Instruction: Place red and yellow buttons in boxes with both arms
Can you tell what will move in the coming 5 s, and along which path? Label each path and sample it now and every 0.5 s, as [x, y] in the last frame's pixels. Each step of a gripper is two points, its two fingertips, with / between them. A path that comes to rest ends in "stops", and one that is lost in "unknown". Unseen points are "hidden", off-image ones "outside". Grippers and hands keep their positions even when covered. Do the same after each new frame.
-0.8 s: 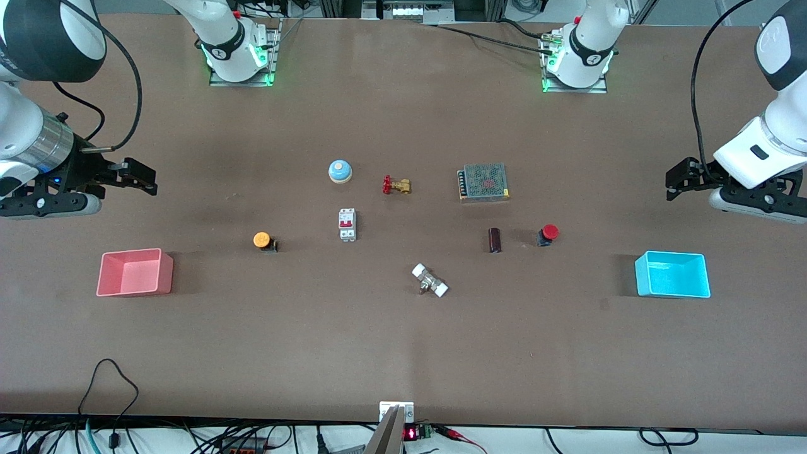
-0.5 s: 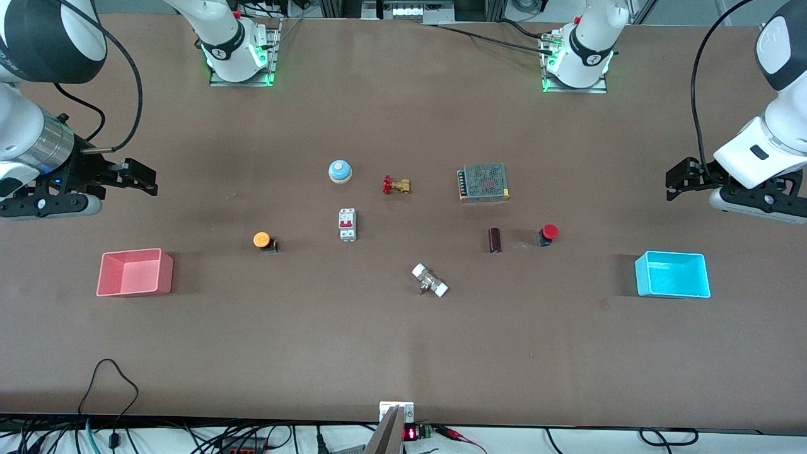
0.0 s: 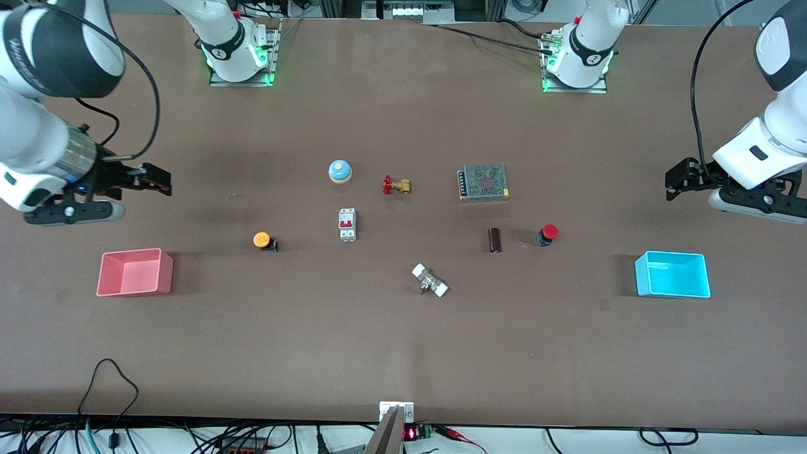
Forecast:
yellow push button: [265, 241] [265, 241] [265, 241] [265, 241] [265, 241] [265, 241] [230, 246] [188, 251] [150, 261] [124, 271] [129, 275]
red push button: [547, 235] [547, 235] hidden hidden hidden hidden hidden [690, 264] [682, 265] [671, 268] [667, 269]
robot's left gripper: [669, 197]/[720, 207] [623, 203]/[666, 214] [570, 240]/[606, 244] [526, 239]/[560, 241] [527, 236]/[557, 237] [536, 235]/[549, 236] [601, 251]/[616, 250] [678, 262]/[693, 262] [666, 270]/[680, 270] [659, 270]/[674, 271] [666, 268]/[703, 273]
robot's right gripper: [122, 196]/[168, 192] [187, 219]/[227, 214] [226, 232]/[261, 227] [242, 239]/[275, 233] [249, 241]/[282, 236] [260, 241]/[277, 239] [262, 244]/[274, 242] [208, 251]/[222, 248] [128, 255]/[142, 251] [119, 273]/[133, 268] [128, 277]/[141, 272]

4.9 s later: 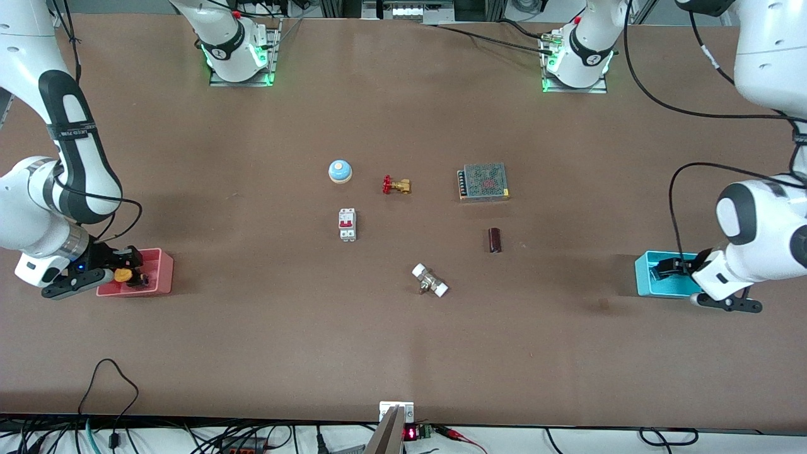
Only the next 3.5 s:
robot's left gripper: [661, 272]/[694, 276] [688, 236]/[732, 243] [666, 209]/[714, 213] [671, 214]/[721, 219] [669, 201]/[720, 207] stops
robot's right gripper: [126, 277]/[139, 272] [131, 277]/[146, 271] [126, 278]/[149, 270] [110, 270]/[145, 256] [114, 218]/[157, 204] [82, 181]/[133, 166] stops

